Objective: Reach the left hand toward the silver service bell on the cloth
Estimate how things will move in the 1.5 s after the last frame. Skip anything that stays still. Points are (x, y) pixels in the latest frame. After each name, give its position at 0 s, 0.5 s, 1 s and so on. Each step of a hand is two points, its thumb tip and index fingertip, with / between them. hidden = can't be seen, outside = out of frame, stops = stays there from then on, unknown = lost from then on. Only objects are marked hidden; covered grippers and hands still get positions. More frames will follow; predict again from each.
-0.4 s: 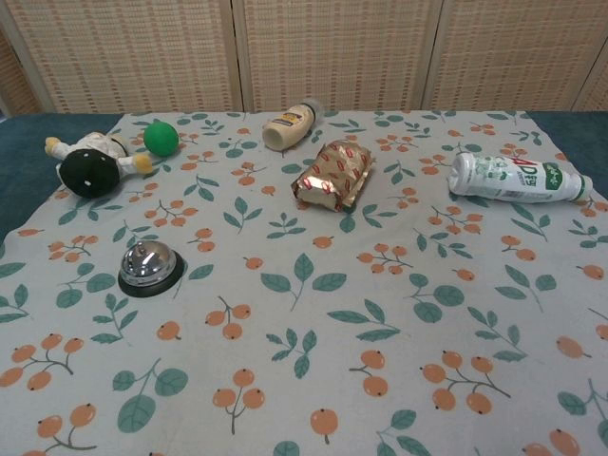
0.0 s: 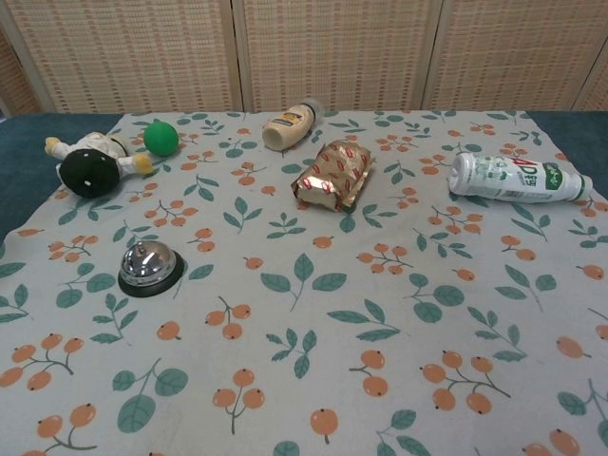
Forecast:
left robot hand: outside (58, 186)/(128, 143) (152, 256)/(207, 222) (146, 260)/(201, 226)

